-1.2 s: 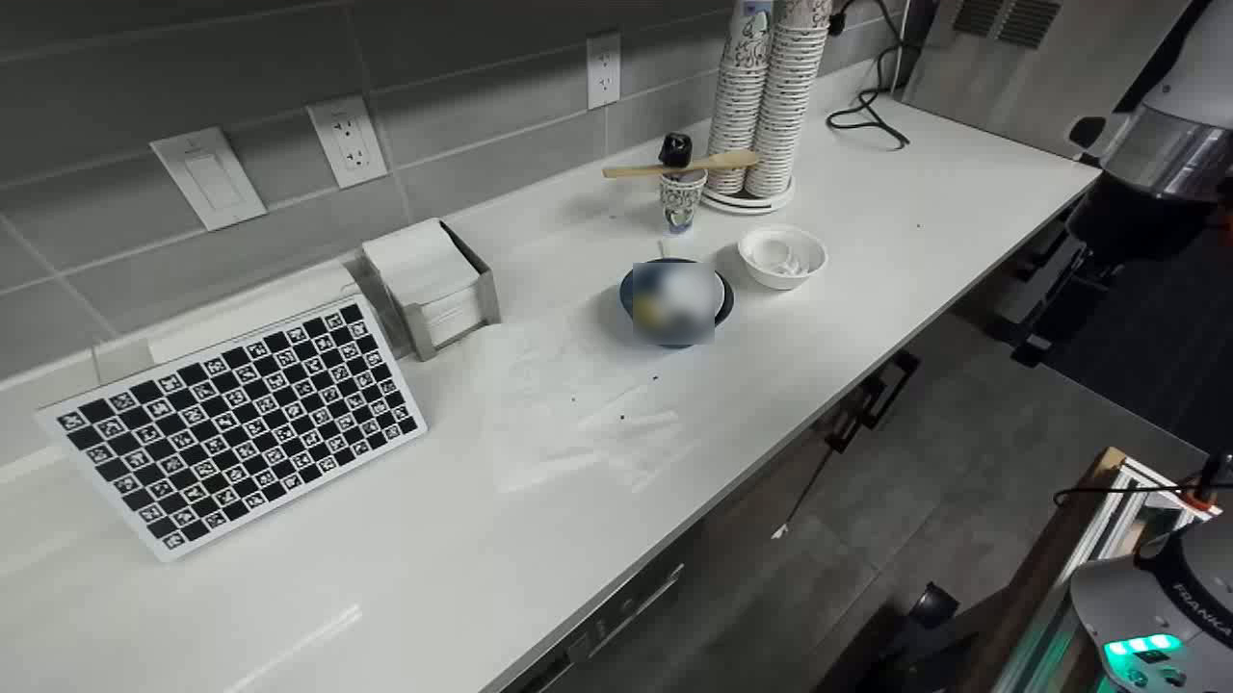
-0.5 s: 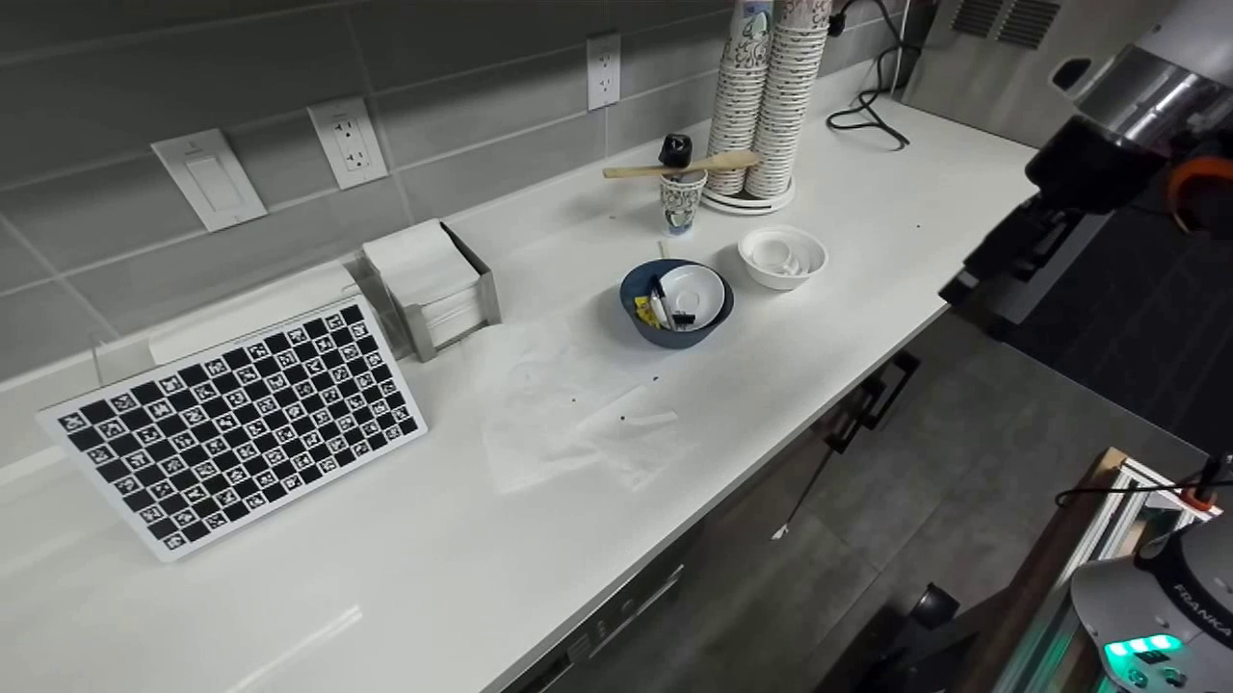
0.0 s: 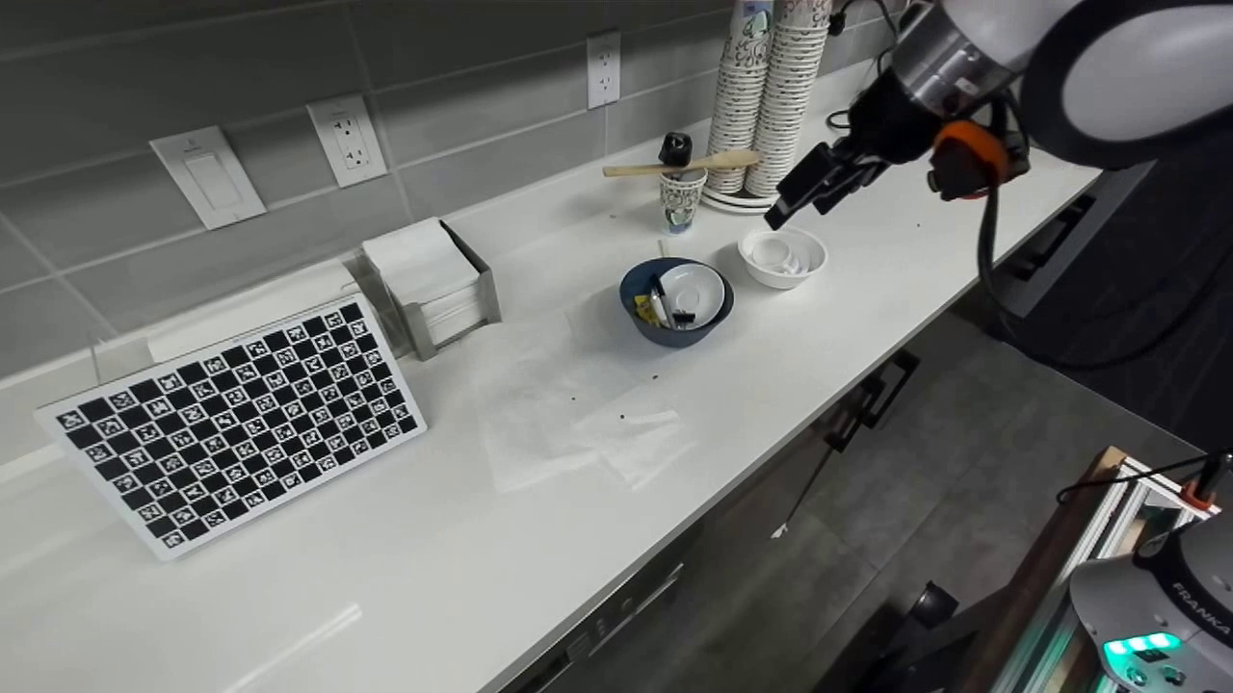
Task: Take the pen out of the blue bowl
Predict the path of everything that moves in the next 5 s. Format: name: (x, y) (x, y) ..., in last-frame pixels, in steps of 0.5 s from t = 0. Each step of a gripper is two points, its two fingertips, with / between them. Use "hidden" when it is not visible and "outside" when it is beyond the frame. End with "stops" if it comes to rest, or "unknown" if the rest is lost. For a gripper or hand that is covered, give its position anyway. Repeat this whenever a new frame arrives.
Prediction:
black-capped marker pen: (667, 308) (667, 308) (667, 308) (667, 308) (667, 308) (667, 308) (667, 308) (662, 299) (647, 273) (633, 308) (618, 342)
gripper: (819, 208)/(775, 222) (737, 253)/(691, 274) (728, 255)/(683, 273) (708, 275)/(671, 289) (694, 288)/(667, 299) (687, 299)/(665, 308) (676, 309)/(662, 315) (669, 309)/(664, 312) (652, 274)/(646, 276) (638, 324)/(633, 328) (623, 353)/(618, 358)

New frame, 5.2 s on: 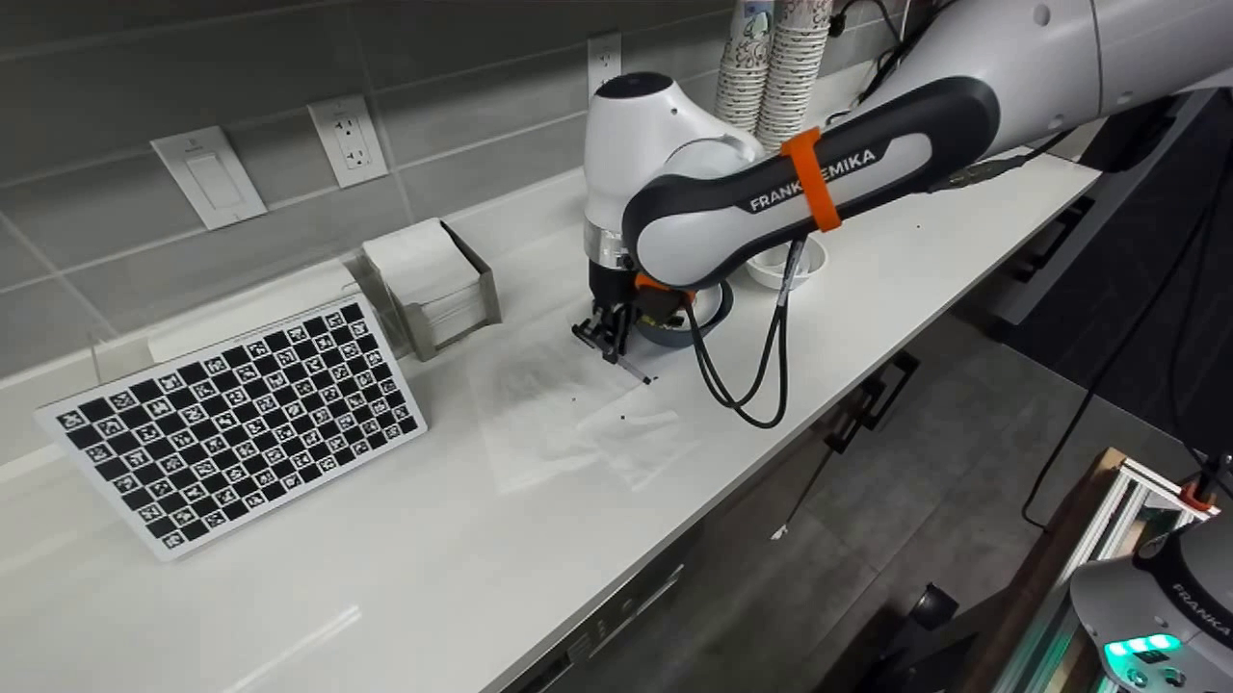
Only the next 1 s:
gripper: (619, 351)/(612, 358) (627, 322)/(597, 345) (685, 295)/(652, 304)

